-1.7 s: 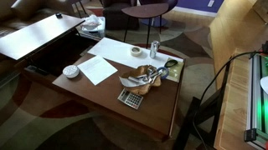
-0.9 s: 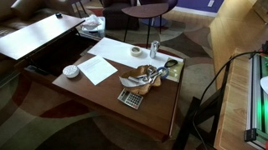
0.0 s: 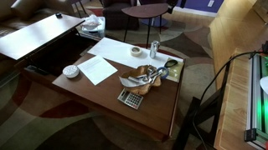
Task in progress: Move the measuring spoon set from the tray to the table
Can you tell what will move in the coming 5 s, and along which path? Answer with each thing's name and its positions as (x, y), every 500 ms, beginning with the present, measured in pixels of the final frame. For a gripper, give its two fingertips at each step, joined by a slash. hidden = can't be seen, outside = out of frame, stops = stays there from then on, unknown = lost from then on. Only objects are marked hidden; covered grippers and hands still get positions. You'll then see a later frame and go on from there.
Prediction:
gripper: (181, 7)/(170, 13) (179, 14)/(168, 20) (178, 29)/(167, 34) (179, 52)/(170, 57) (180, 53)/(171, 56) (176, 62)/(169, 66) (171, 66)/(165, 72) (164, 64)/(157, 69) (156, 60)/(147, 64) (162, 61)/(152, 67) (161, 64)/(152, 69)

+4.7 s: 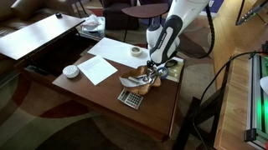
metal measuring spoon set: (152, 75) (150, 76) (148, 76) (145, 76) (141, 75) (137, 73) (128, 66) (119, 57) (121, 58) (125, 58) (129, 59)
gripper: (161, 63)/(152, 69) (159, 65)/(153, 69) (155, 67)/(154, 68) (151, 66)/(150, 66) (147, 62)/(146, 62) (146, 62)/(146, 63) (133, 57)/(133, 57) (128, 48)/(127, 48) (130, 49)/(130, 49) (138, 51)/(137, 51) (140, 50)/(139, 50)

